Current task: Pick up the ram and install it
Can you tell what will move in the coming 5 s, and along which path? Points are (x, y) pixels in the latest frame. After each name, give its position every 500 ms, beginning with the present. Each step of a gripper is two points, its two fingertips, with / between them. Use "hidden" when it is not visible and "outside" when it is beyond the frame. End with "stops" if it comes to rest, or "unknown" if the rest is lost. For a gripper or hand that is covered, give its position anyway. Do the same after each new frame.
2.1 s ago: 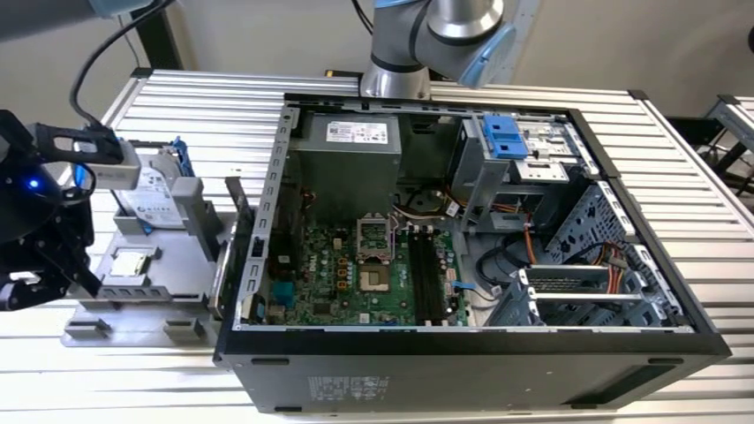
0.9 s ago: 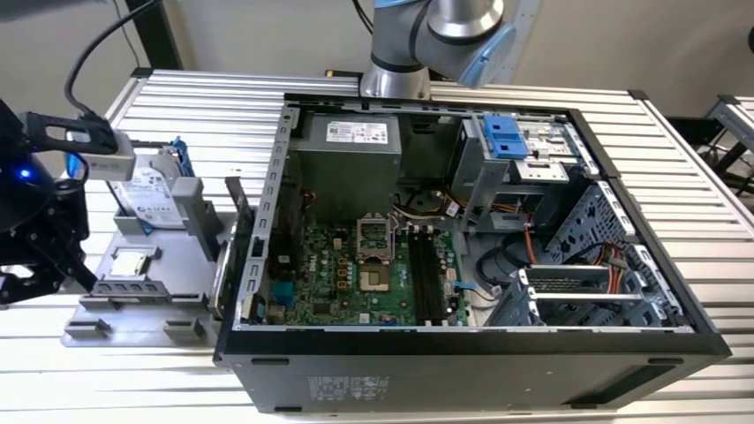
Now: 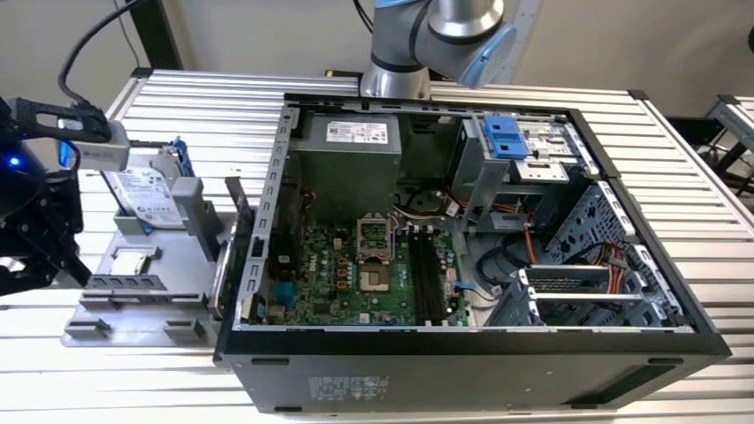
RAM stick: (110, 281) (105, 277) (101, 271) (94, 263) (87, 256) (81, 248) (74, 239) (67, 229) (59, 218) (50, 205) (42, 192)
gripper: (81, 283)/(81, 283) (77, 279)/(77, 279) (71, 271)/(71, 271) (65, 264)/(65, 264) (60, 257)/(60, 257) (55, 249)/(55, 249) (48, 240)/(48, 240) (42, 231)/(42, 231) (38, 219)/(38, 219) (34, 206)/(34, 206) (28, 192)/(28, 192)

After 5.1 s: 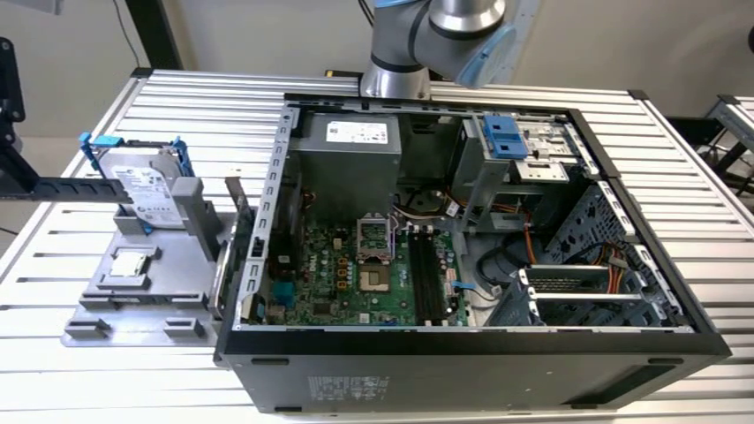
RAM stick: (40, 190) (42, 187) (43, 185) (45, 183) (50, 181) (69, 181) (78, 181) (88, 181) (107, 182) (127, 182) (147, 183)
gripper: (27, 190)/(27, 190) (23, 182)/(23, 182) (23, 182)/(23, 182) (24, 182)/(24, 182) (38, 182)/(38, 182) (59, 182)/(59, 182) (72, 182)/(72, 182) (74, 182)/(74, 182) (91, 182)/(91, 182) (114, 183)/(114, 183) (138, 183)/(138, 183)

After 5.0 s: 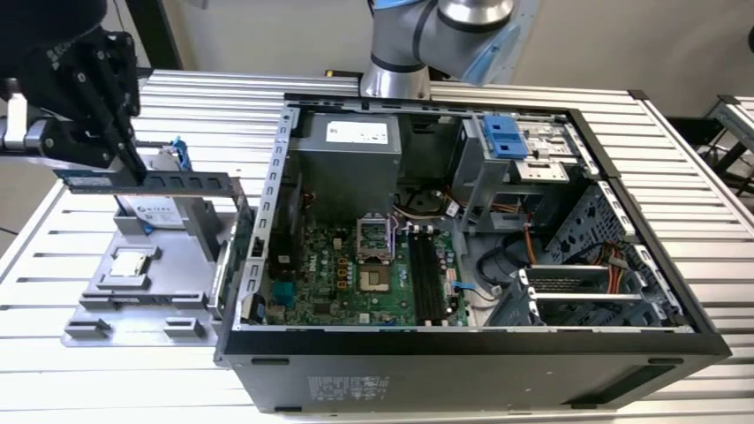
RAM stick: (147, 183) (172, 183) (197, 183) (221, 184) (245, 184) (268, 184) (291, 184) (315, 184) (334, 184) (354, 184) (376, 184)
gripper: (138, 183)/(138, 183) (163, 183)/(163, 183) (190, 183)/(190, 183) (216, 183)/(216, 183) (240, 183)/(240, 183) (264, 183)/(264, 183) (286, 184)/(286, 184) (307, 184)/(307, 184) (327, 184)/(327, 184) (347, 184)/(347, 184) (368, 184)/(368, 184)

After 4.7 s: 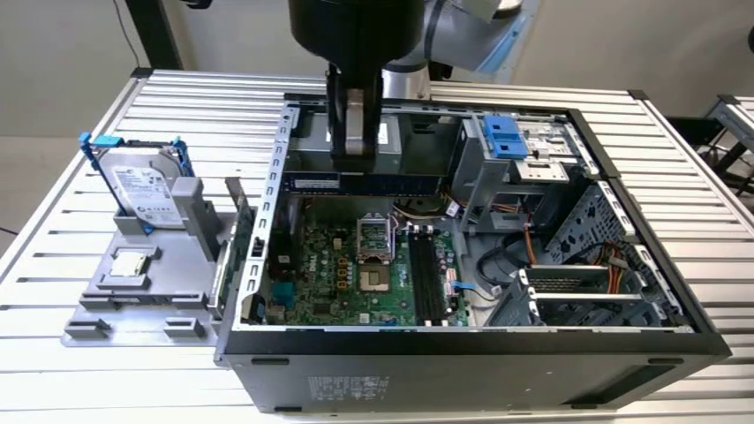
RAM stick: (363, 184) (385, 184) (407, 184) (430, 185) (454, 187) (474, 192) (479, 193) (480, 189) (476, 177) (475, 168) (473, 165)
gripper: (356, 184)/(356, 184) (377, 184)/(377, 184) (398, 183)/(398, 183) (420, 183)/(420, 183) (445, 185)/(445, 185) (461, 192)/(461, 192) (473, 196)/(473, 196) (469, 187)/(469, 187) (466, 176)/(466, 176) (463, 167)/(463, 167) (462, 162)/(462, 162)

